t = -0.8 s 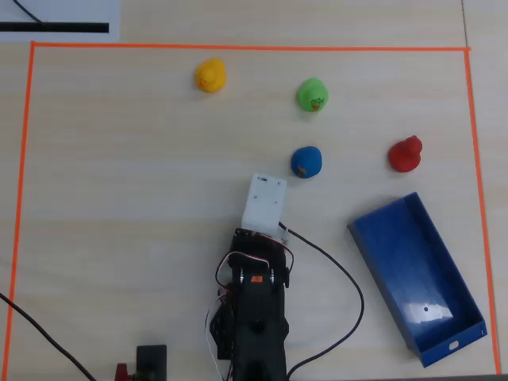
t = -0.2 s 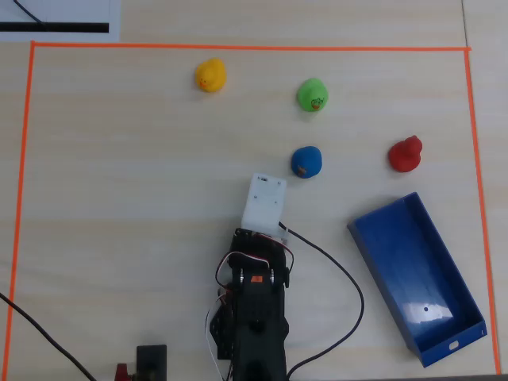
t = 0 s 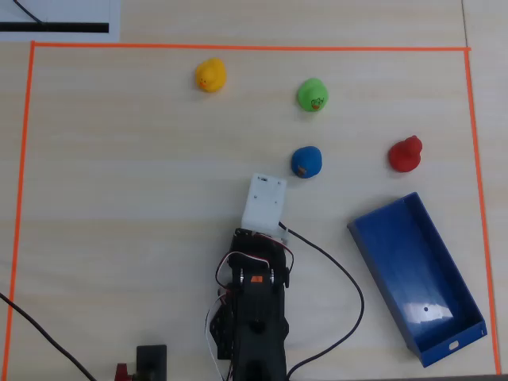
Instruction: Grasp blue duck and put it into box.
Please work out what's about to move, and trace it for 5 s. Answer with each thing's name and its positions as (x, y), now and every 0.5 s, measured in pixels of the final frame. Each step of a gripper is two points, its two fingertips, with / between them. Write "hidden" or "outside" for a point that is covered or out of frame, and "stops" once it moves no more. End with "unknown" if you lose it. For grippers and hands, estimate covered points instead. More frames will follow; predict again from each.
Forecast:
gripper: (254, 236)/(254, 236) (254, 236)/(254, 236) (254, 236)/(254, 236) (254, 236)/(254, 236) (259, 233)/(257, 233) (338, 154)/(314, 140) (346, 151)/(316, 135) (331, 158)/(302, 143) (327, 162)/(299, 148) stops

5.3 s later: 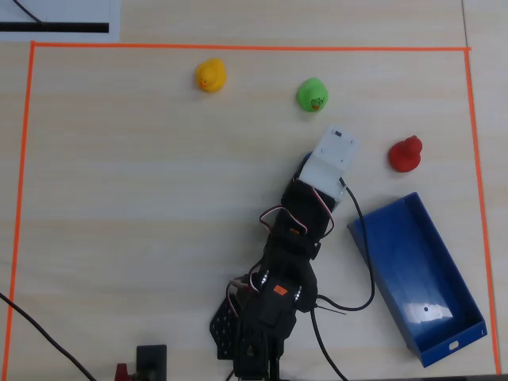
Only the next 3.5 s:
blue duck: (316, 165) (351, 155) hidden hidden hidden (402, 263) stops
gripper: (326, 163)/(321, 160) (340, 154)/(336, 151) (455, 206)/(453, 202) (419, 271)/(417, 267) (424, 261)/(409, 230) (330, 164)/(330, 164) (256, 207)/(256, 207) (255, 237)/(253, 236)

